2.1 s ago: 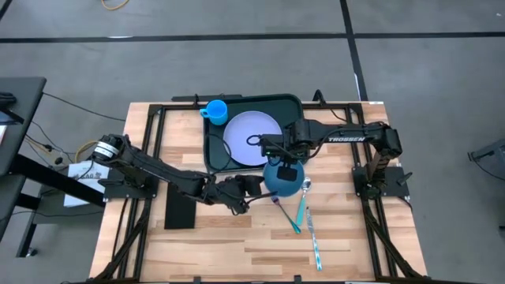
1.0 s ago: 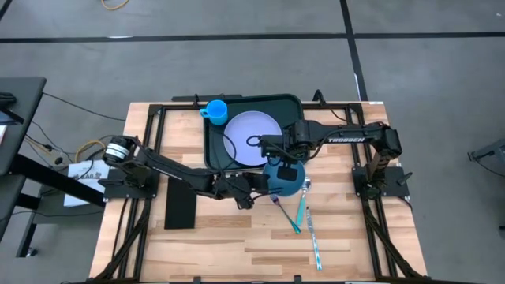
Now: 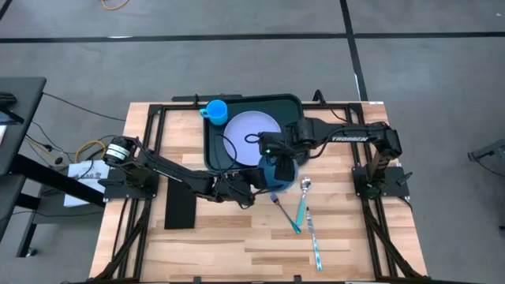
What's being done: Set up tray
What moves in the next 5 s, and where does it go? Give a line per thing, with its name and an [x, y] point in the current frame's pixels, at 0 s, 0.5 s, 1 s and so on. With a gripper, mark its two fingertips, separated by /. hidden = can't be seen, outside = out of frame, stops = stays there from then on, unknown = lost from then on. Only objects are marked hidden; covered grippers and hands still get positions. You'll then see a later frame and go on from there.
blue bowl: [278, 172] [266, 155] [255, 138] [243, 121] [247, 135] stops
robot's left gripper: [263, 169]/[262, 169] [242, 166]/[242, 166] [237, 153]/[237, 153] [232, 137]/[232, 137] [232, 146]/[232, 146] [238, 145]/[238, 145] stops
robot's right gripper: [281, 160]/[282, 150] [292, 142]/[294, 131] [308, 129]/[312, 119] [297, 146]/[300, 137] [292, 156]/[296, 148] [293, 163]/[296, 156] [293, 164]/[297, 157] [293, 164]/[297, 157] [293, 165]/[296, 157] [289, 168]/[293, 160] [289, 168]/[292, 160]

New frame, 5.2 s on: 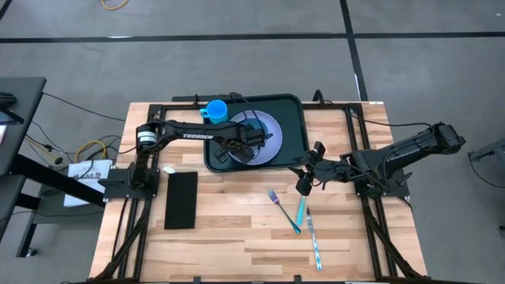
black napkin: [181, 200] [181, 200] [181, 200] [181, 200] [181, 200] [181, 200] [181, 200] [181, 200] [182, 200] [184, 200] [192, 202]
robot's left gripper: [237, 145]/[237, 145] [238, 141]/[234, 144] [231, 130]/[229, 138] [200, 144]/[201, 151] [179, 183]/[180, 188] [181, 212]/[182, 217] [179, 228]/[179, 233] [178, 224]/[178, 229] [179, 223]/[178, 228] [179, 224]/[179, 224] [183, 207]/[183, 207]
robot's right gripper: [289, 168]/[292, 160] [289, 168]/[292, 160] [289, 168]/[292, 160] [287, 167]/[290, 160] [286, 169]/[289, 162] [286, 171]/[289, 163] [287, 171]/[290, 163] [287, 171]/[289, 163] [287, 171]/[290, 164] [286, 172]/[289, 164] [281, 185]/[281, 176]

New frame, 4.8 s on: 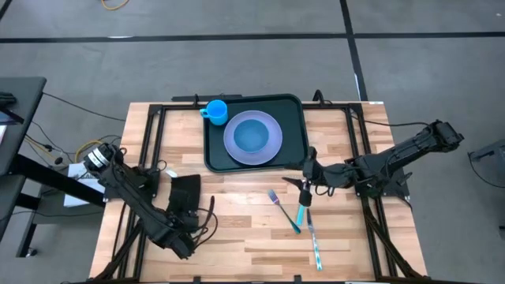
black napkin: [185, 200] [205, 205] [216, 203] [220, 202] [223, 197] [226, 192] [267, 165] [282, 167] [289, 165] [284, 172] [286, 165]
robot's left gripper: [177, 214]/[177, 214] [197, 199]/[197, 199] [205, 191]/[205, 191] [206, 192]/[206, 192] [207, 190]/[207, 192] [211, 189]/[209, 198] [190, 138]/[192, 149] [186, 131]/[189, 142] [175, 121]/[178, 131] stops
robot's right gripper: [282, 178]/[284, 169] [265, 195]/[264, 187] [238, 208]/[237, 200] [220, 207]/[220, 195] [219, 194]/[219, 194] [227, 187]/[227, 187] [271, 159]/[271, 159] [283, 158]/[283, 158] [292, 162]/[292, 162] [289, 159]/[289, 159] [288, 146]/[288, 146]

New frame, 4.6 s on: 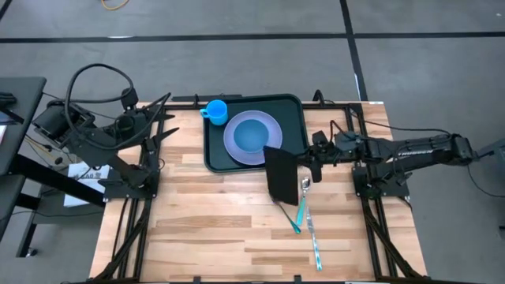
black napkin: [282, 174] [287, 163] [292, 152] [294, 145] [292, 136] [292, 135] stops
robot's right gripper: [290, 157]/[290, 157] [288, 143]/[288, 143] [294, 131]/[294, 131] [296, 126]/[296, 126] [290, 114]/[290, 114] [294, 116]/[294, 116] [299, 114]/[299, 114] [296, 114]/[296, 114] [295, 113]/[295, 113] [293, 113]/[297, 112] [292, 113]/[301, 108]

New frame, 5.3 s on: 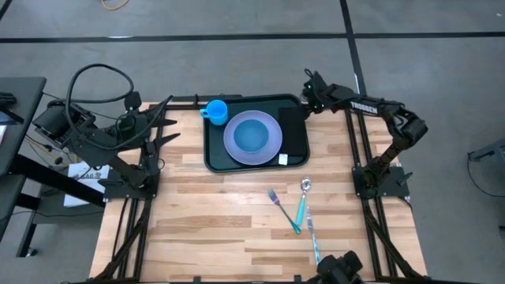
robot's left gripper: [177, 123]/[180, 134] [169, 130]/[169, 141] [180, 159]/[179, 168] [177, 155]/[176, 163] [175, 153]/[175, 161] stops
robot's right gripper: [303, 112]/[313, 107] [309, 133]/[319, 126] [303, 142]/[312, 135] [290, 181]/[298, 172] [286, 205]/[292, 196] [283, 211]/[290, 200] [278, 218]/[286, 206] [278, 212]/[286, 202] stops

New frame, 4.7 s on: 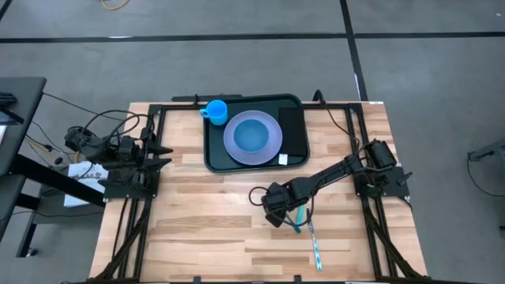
iridescent fork: [285, 211] [285, 211] [285, 211] [285, 209] [285, 208] [283, 204] [279, 197] [284, 170] [290, 139] [291, 133] [292, 133]
robot's left gripper: [173, 151]/[172, 159] [173, 151]/[172, 159] [173, 151]/[172, 159] [173, 155]/[172, 163] [173, 156]/[171, 164] [173, 156]/[171, 164] [173, 156]/[171, 164] [173, 159]/[170, 167] stops
robot's right gripper: [278, 212]/[285, 203] [280, 209]/[283, 206] [279, 208]/[281, 206] [280, 208]/[280, 208] [279, 206]/[279, 206] [279, 202]/[279, 202] [273, 195]/[273, 195] [278, 164]/[278, 164] [285, 130]/[285, 130] [288, 126]/[288, 126] [289, 128]/[290, 128]

